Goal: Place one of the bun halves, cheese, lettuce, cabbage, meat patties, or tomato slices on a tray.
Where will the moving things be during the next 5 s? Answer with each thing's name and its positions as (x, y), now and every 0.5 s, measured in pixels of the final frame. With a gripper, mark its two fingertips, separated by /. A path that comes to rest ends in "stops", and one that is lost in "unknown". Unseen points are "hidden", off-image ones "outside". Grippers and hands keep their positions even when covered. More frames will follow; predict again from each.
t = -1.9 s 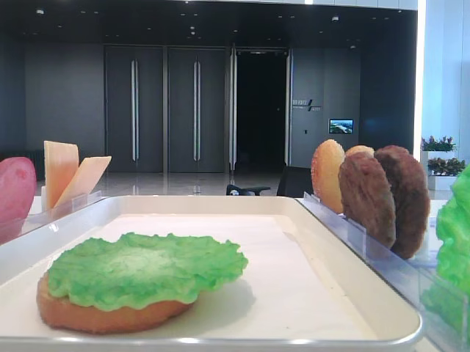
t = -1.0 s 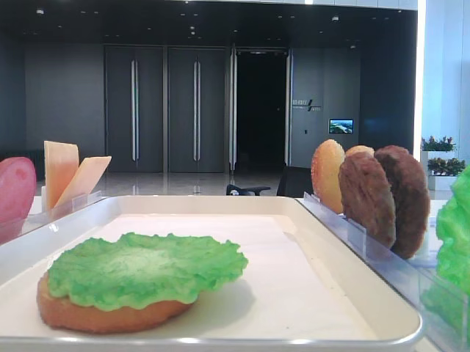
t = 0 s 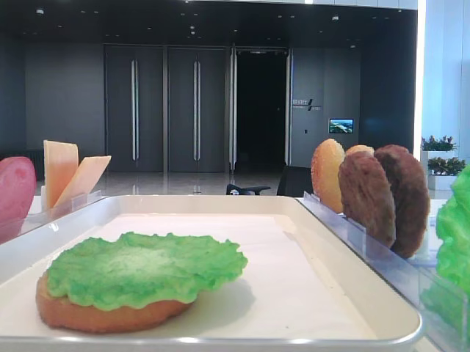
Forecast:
robot's left gripper: outside outside outside outside outside/(55, 103) (2, 97)/(68, 99) (6, 137)/(71, 143) (5, 154)/(69, 163) outside/(57, 172) outside/(35, 185) outside/(26, 202)

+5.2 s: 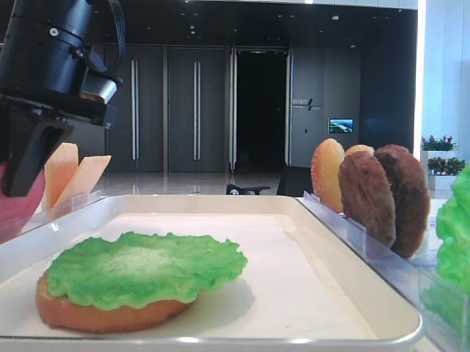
red tomato slice: (13, 200) (19, 163) (25, 91) (21, 91) (34, 104) (92, 122) (121, 180) (132, 200) (135, 211) (133, 213) (133, 222)
robot's left gripper: outside/(9, 201) (7, 166)/(13, 167) outside outside outside (70, 106)/(75, 98) (102, 172)/(107, 164) (116, 193)/(120, 185) (120, 202)/(125, 195) (120, 203)/(125, 195) (117, 216)/(121, 209)

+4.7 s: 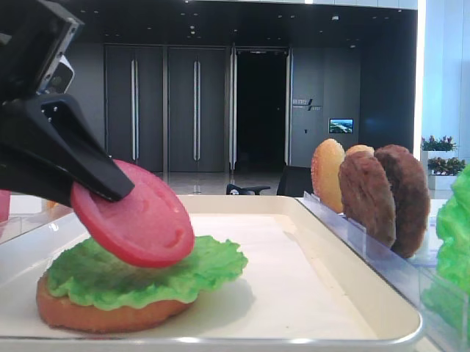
red tomato slice: (133, 213) (134, 228) (123, 241) (121, 254) stops
robot's left gripper: (119, 206)/(123, 199) (115, 227)/(122, 217) (86, 258)/(129, 194) (39, 218)/(88, 173) (13, 153)/(59, 126) outside outside outside outside outside outside

